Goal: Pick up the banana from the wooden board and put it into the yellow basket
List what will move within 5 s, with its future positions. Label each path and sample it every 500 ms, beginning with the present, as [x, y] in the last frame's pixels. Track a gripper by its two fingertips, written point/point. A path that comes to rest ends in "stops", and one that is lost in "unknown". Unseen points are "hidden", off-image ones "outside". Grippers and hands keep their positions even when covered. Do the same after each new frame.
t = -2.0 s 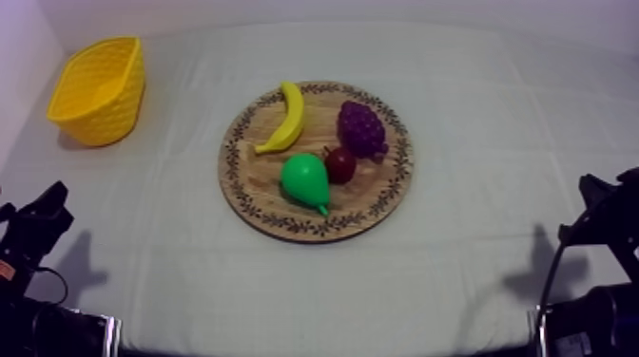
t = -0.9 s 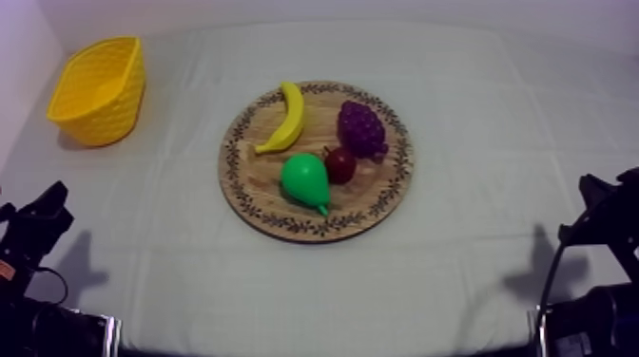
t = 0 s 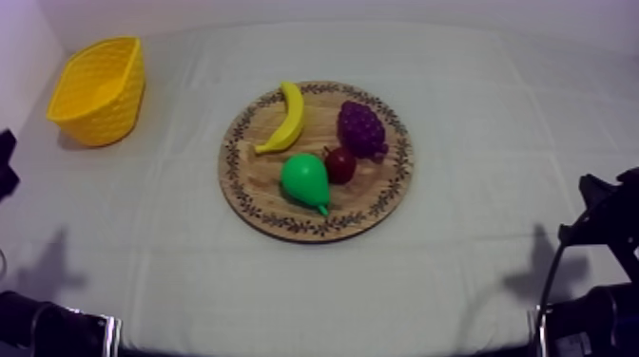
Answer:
robot's left gripper: [14, 141]/[14, 141] [40, 4]/[40, 3] outside [268, 36]/[271, 36] [269, 51]/[272, 51] [255, 50]/[276, 49] [243, 50]/[309, 46] [252, 71]/[316, 69] [272, 97]/[329, 97] [277, 113]/[329, 113] [283, 117]/[325, 116]

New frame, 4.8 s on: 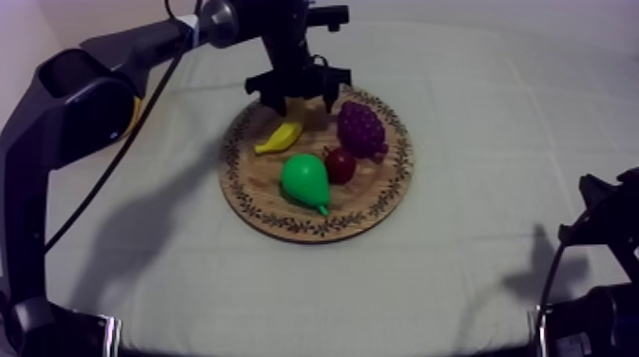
yellow banana: [288, 121] [291, 124] [279, 109] [225, 70] [130, 43] [88, 51] [87, 72] [89, 96] [92, 103] stops
robot's left gripper: [283, 114]/[329, 113] [286, 122]/[314, 120] [284, 114]/[304, 113] [237, 55]/[259, 52] [118, 15]/[140, 6] [60, 41]/[79, 33] [65, 66]/[84, 59] [48, 82]/[93, 65] [16, 82]/[43, 70] [15, 105]/[17, 104] [42, 182]/[42, 182]

